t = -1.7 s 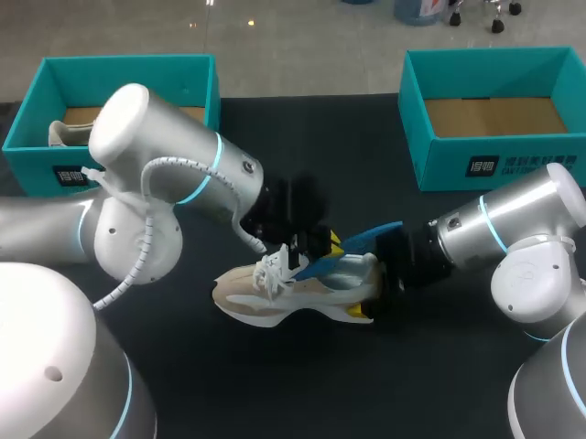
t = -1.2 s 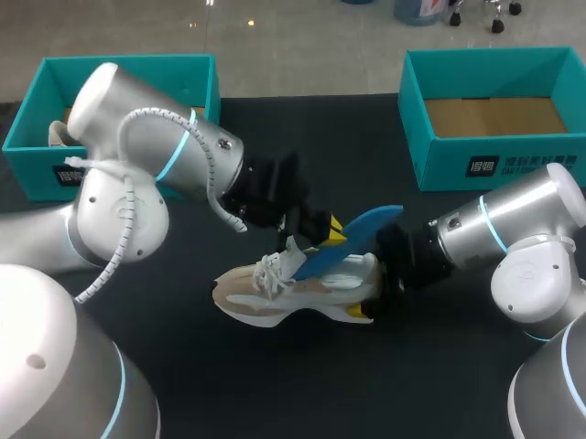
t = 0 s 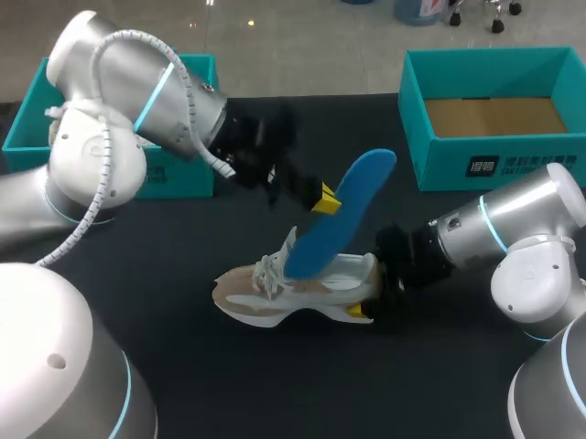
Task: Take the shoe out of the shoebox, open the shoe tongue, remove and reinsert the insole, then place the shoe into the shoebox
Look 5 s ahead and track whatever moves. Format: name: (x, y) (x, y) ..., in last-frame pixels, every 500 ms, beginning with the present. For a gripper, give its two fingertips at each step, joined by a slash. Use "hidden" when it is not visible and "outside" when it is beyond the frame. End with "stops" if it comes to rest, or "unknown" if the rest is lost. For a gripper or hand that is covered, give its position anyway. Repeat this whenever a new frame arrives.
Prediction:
blue and black insole: (339, 216) (340, 196) (342, 182) (342, 174) (325, 148) (324, 139) (323, 135) stops
left gripper: (339, 209)/(338, 204) (336, 183)/(335, 181) (335, 162)/(333, 163) (334, 150)/(332, 153) (312, 125)/(310, 129) (304, 118)/(303, 123) (303, 113)/(302, 118) stops
right gripper: (347, 311)/(348, 264) (347, 311)/(348, 264) (347, 311)/(348, 264) (347, 311)/(348, 264) (347, 311)/(348, 264) (347, 311)/(348, 264) (347, 311)/(348, 264) (348, 313)/(348, 263) (349, 315)/(349, 261) (355, 309)/(356, 259) (360, 300)/(364, 257)

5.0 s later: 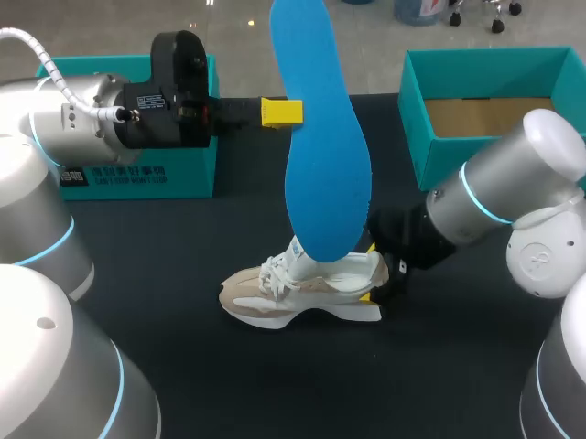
right gripper: (360, 300)/(364, 257) (365, 297)/(364, 256) (370, 294)/(364, 255) (374, 291)/(363, 254) (374, 290)/(359, 251) (364, 285)/(351, 248) (353, 280)/(342, 244) (336, 283)/(329, 248) (331, 277)/(327, 257) (331, 271)/(328, 263) (328, 272)/(330, 266)

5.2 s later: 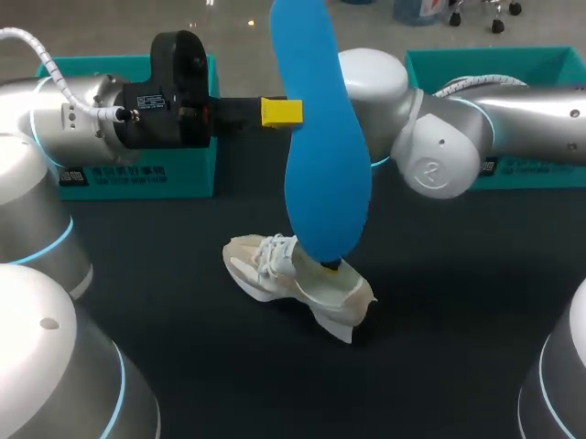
white and beige sneaker: (302, 283) (304, 284) (313, 263) (323, 257) (328, 257) (323, 262) stops
right gripper: (327, 273)/(331, 266) (331, 279)/(337, 273) (341, 269)/(347, 264) (347, 266)/(353, 262) (349, 268)/(355, 265) (342, 273)/(350, 272) (349, 273)/(335, 256) (363, 262)/(336, 233) (379, 243)/(351, 209) (397, 207)/(371, 178) (422, 175)/(410, 135)

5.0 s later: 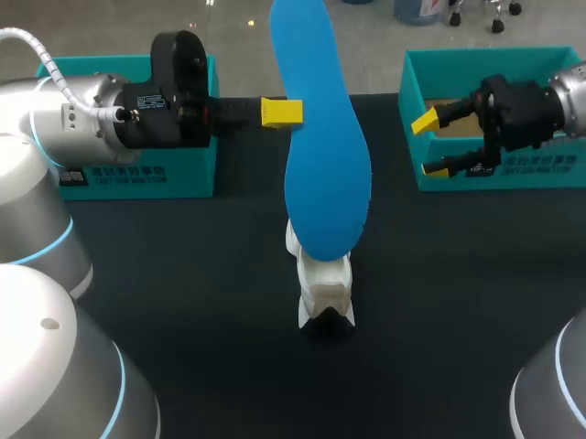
blue and black insole: (323, 134) (323, 134) (321, 132) (315, 128) (309, 123) (309, 110) (308, 122) (310, 137) (313, 141) (322, 143) (338, 134)
left gripper: (303, 112)/(302, 117) (303, 112)/(302, 117) (302, 114)/(301, 118) (298, 121)/(297, 121) (294, 127)/(293, 123) (296, 119)/(295, 113) (295, 132)/(294, 126) (296, 141)/(298, 135) (300, 147)/(302, 142) (313, 155)/(314, 149) (332, 147)/(334, 141)
right gripper: (424, 173)/(413, 132) (418, 160)/(416, 113) (405, 147)/(405, 99) (402, 140)/(402, 91) (399, 134)/(399, 83) (399, 134)/(399, 83) (399, 134)/(399, 83) (399, 134)/(399, 83) (399, 135)/(399, 84) (392, 140)/(392, 90) (373, 132)/(370, 101)

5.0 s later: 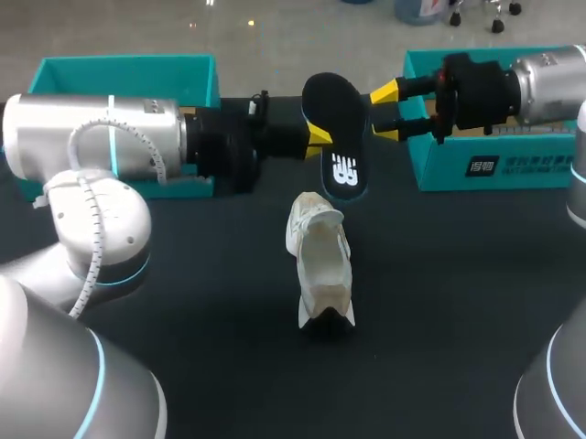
blue and black insole: (337, 134) (357, 130) (358, 131) (360, 132) (357, 136) (354, 141) (351, 144) stops
left gripper: (331, 147)/(332, 141) (352, 143)/(353, 136) (344, 151)/(354, 128) (337, 160)/(354, 121) (317, 146)/(352, 102) (302, 138)/(351, 104) (296, 134)/(352, 105) (302, 117)/(363, 93) (310, 104)/(376, 89) (316, 100)/(382, 89) (318, 103)/(383, 92)
right gripper: (374, 133)/(371, 101) (368, 130)/(363, 107) (367, 127)/(363, 112) (365, 124)/(363, 118) (362, 129)/(360, 123) (360, 134)/(358, 127) (358, 137)/(356, 130) stops

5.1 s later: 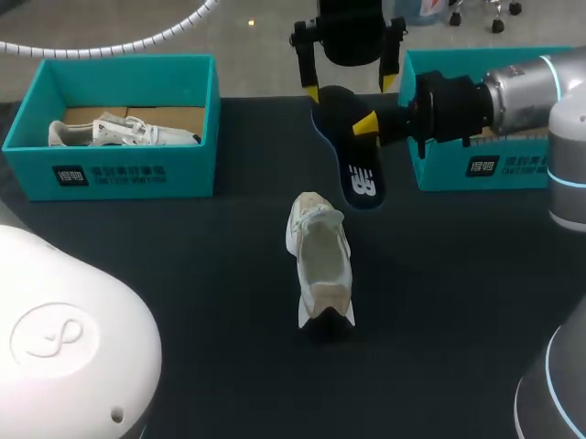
left gripper: (318, 103)/(384, 92) (316, 107)/(381, 92) (303, 118)/(362, 94) (290, 128)/(339, 98) (291, 132)/(331, 95) (294, 137)/(320, 87) (299, 142)/(312, 91) (313, 148)/(322, 103) (329, 143)/(337, 109) (342, 137)/(348, 116) (347, 129)/(350, 123)
right gripper: (355, 138)/(353, 132) (356, 138)/(354, 132) (355, 138)/(353, 132) (354, 137)/(352, 131) (356, 135)/(354, 129) (358, 134)/(356, 128) (360, 132)/(358, 125) (360, 127)/(358, 121) (358, 129)/(356, 122) stops

